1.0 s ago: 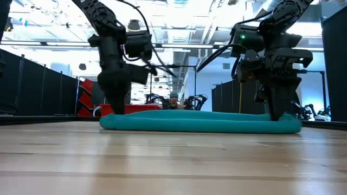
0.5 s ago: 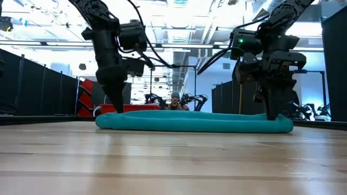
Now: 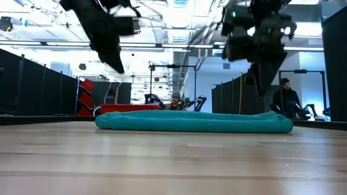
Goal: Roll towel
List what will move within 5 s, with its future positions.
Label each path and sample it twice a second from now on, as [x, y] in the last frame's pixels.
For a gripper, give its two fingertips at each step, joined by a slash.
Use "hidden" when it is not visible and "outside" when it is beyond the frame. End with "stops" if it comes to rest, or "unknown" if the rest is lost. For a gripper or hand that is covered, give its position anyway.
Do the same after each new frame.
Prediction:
robot's left gripper: [122, 78]/[122, 77] [93, 13]/[93, 13] outside [78, 2]/[78, 2] [70, 12]/[70, 12] [80, 35]/[80, 35] [75, 31]/[75, 31] [80, 33]/[80, 33] [80, 39]/[80, 39] [87, 46]/[87, 46] [86, 46]/[86, 46]
robot's right gripper: [264, 94]/[262, 99] [231, 43]/[230, 48] outside outside outside outside outside outside outside [262, 16]/[262, 16] [274, 19]/[274, 19]

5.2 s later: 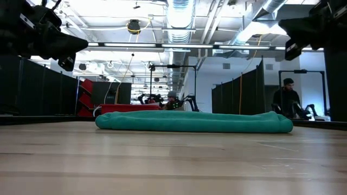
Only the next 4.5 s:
robot's right gripper: [281, 19]/[281, 19] [277, 42]/[277, 42] stops

